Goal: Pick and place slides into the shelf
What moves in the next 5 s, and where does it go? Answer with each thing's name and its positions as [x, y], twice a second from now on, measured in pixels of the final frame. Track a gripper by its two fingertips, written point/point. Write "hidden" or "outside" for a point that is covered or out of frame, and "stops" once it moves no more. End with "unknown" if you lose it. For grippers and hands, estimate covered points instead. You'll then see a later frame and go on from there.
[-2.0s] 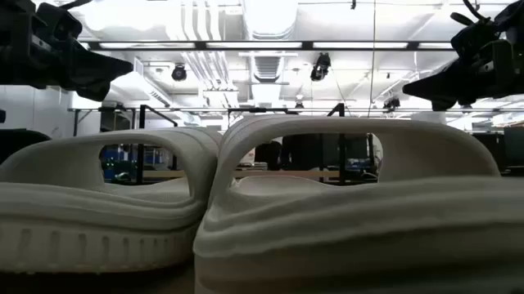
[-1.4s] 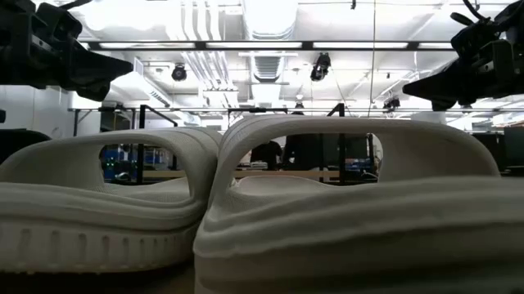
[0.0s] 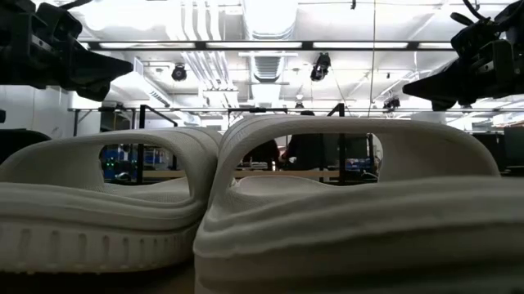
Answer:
robot's left gripper: [130, 76]/[130, 76] [130, 76]/[130, 76] [130, 76]/[130, 76] [130, 76]/[130, 76] [130, 76]/[130, 76] [130, 76]/[130, 76] [130, 76]/[130, 76] [130, 76]/[130, 76] [130, 76]/[130, 76] [122, 4]/[122, 4] outside
robot's right gripper: [402, 91]/[402, 91] [402, 91]/[402, 91] [402, 91]/[402, 91] [402, 91]/[402, 91] [402, 91]/[402, 91] [402, 91]/[402, 91] [402, 91]/[402, 91] [402, 91]/[402, 91] [402, 90]/[402, 90] [417, 4]/[417, 4] outside

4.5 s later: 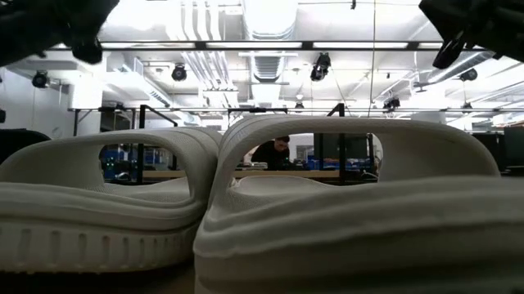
robot's left gripper: [122, 4]/[122, 4] outside outside outside outside outside outside [175, 7]/outside [168, 3]/outside [175, 21]/[164, 7] [174, 43]/[164, 28]
robot's right gripper: [417, 4]/[417, 4] outside [319, 35]/[319, 35] [310, 44]/[310, 44] [318, 19]/[317, 20] [309, 15]/[299, 26] [258, 38]/[252, 50] [239, 55]/[234, 68] [249, 37]/[240, 52] [249, 59]/[245, 69] [255, 60]/[251, 69]

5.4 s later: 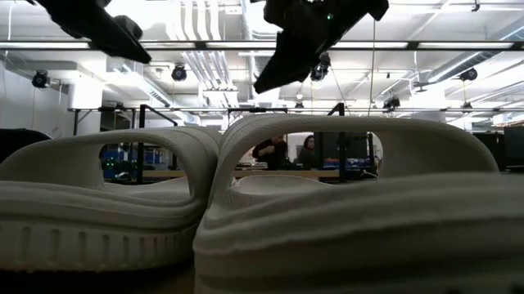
robot's left gripper: [146, 57]/[133, 48] [124, 54]/[107, 48] [67, 67]/[45, 67] outside outside outside outside outside outside outside outside
robot's right gripper: [257, 90]/[258, 93] [264, 90]/[267, 91] [266, 92]/[269, 92] [266, 92]/[269, 93] [267, 93]/[269, 93] [267, 93]/[269, 93] [269, 95]/[271, 95] stops

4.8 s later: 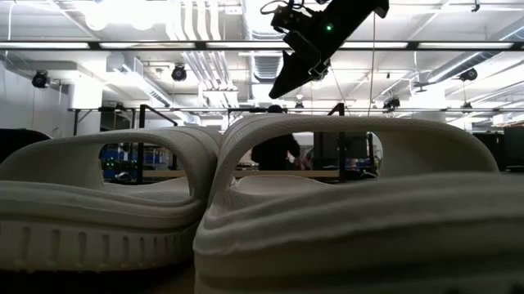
gray slide sandal: hidden hidden hidden [4, 127] [16, 111] [59, 64] [102, 34] [135, 25] [168, 18] [171, 24] [175, 29]
robot's left gripper: outside outside outside outside outside [43, 29]/[43, 29] [119, 22]/[119, 22] [162, 2]/[162, 2] [183, 6]/[183, 6] [187, 12]/[187, 12] [185, 21]/[185, 21]
robot's right gripper: [271, 97]/[272, 97] [271, 97]/[272, 97] [271, 97]/[272, 97] [271, 97]/[272, 97] [271, 97]/[272, 97] [271, 97]/[272, 97] [280, 78]/[282, 78] [286, 78]/[288, 78] stops

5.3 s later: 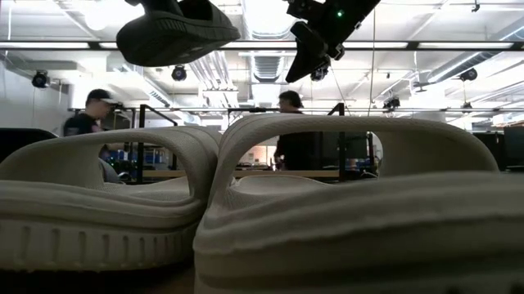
gray slide sandal: [177, 33] [179, 44] [181, 55] [180, 64] [178, 71] [176, 76] [177, 73] [194, 52] [196, 78] [196, 102] [197, 120]
robot's left gripper: [185, 18]/[185, 18] [185, 23]/[185, 23] [184, 34]/[184, 34] [180, 45]/[180, 45] [176, 52]/[176, 52] [176, 54]/[176, 54] [183, 57]/[183, 57] [199, 45]/[199, 45] [198, 70]/[198, 70] [197, 93]/[197, 93] [196, 106]/[196, 106]
robot's right gripper: [287, 81]/[290, 81] [289, 84]/[291, 84] [286, 82]/[288, 82] [270, 62]/[272, 61] [267, 55]/[269, 53] [268, 56]/[269, 55] [268, 57]/[270, 56] [269, 59]/[271, 57] stops

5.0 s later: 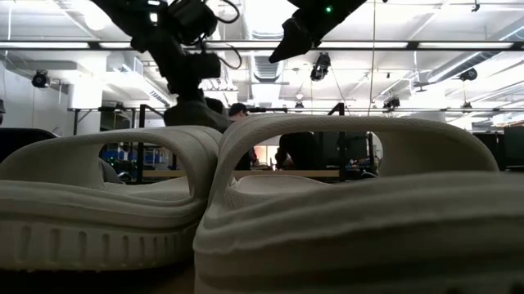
gray slide sandal: [197, 120] [196, 123] [194, 128] [190, 135] [189, 142] hidden hidden hidden hidden hidden hidden
robot's left gripper: [196, 106]/[196, 106] [195, 107]/[195, 107] [191, 111]/[191, 111] [190, 113]/[190, 113] [191, 125]/[191, 125] [187, 129]/[187, 129] [184, 133]/[184, 133] [181, 135]/[181, 135] [181, 135]/[181, 135] [182, 136]/[182, 136] [178, 141]/[178, 141]

